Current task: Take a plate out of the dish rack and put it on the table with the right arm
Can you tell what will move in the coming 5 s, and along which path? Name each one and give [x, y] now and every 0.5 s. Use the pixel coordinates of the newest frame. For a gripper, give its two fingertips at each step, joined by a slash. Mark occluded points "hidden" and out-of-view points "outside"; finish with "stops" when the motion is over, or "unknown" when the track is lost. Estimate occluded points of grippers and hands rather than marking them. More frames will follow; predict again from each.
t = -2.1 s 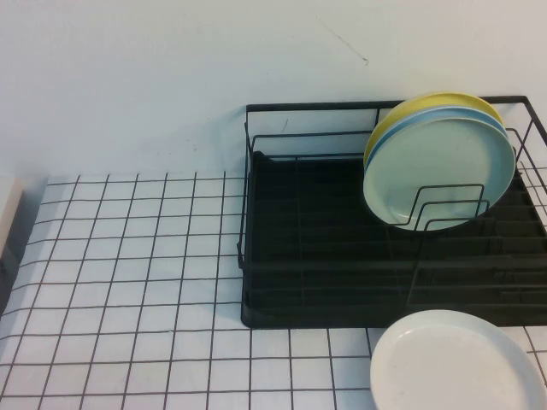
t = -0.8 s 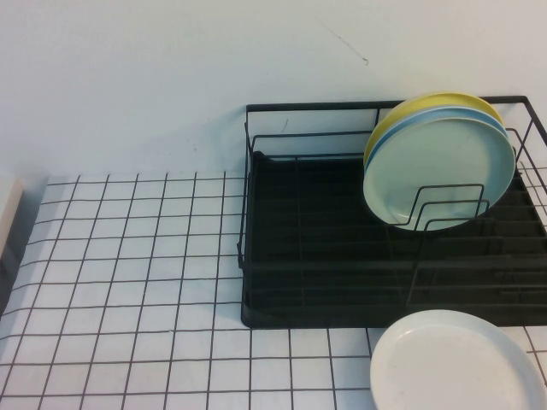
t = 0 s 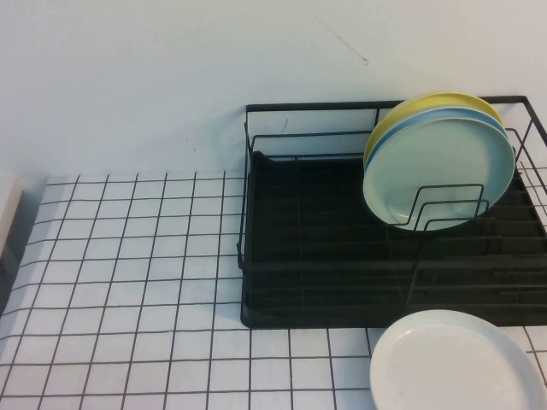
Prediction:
pale green plate: [439, 174] [439, 174] [439, 174] [439, 174] [439, 174] [439, 174] [439, 174] [445, 133] [450, 91] [459, 101] [480, 315]
right gripper: outside outside outside outside outside outside [497, 157]/[512, 112] [508, 115]/[519, 85] [519, 73]/[526, 58] [530, 85]/[534, 83] [541, 311]/[543, 316]

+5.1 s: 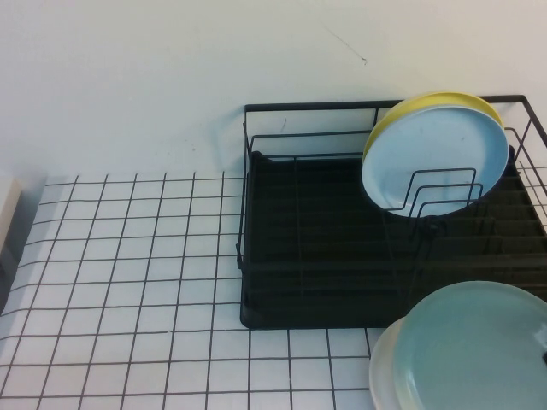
pale green plate: [485, 358] [470, 367] [459, 374] stops

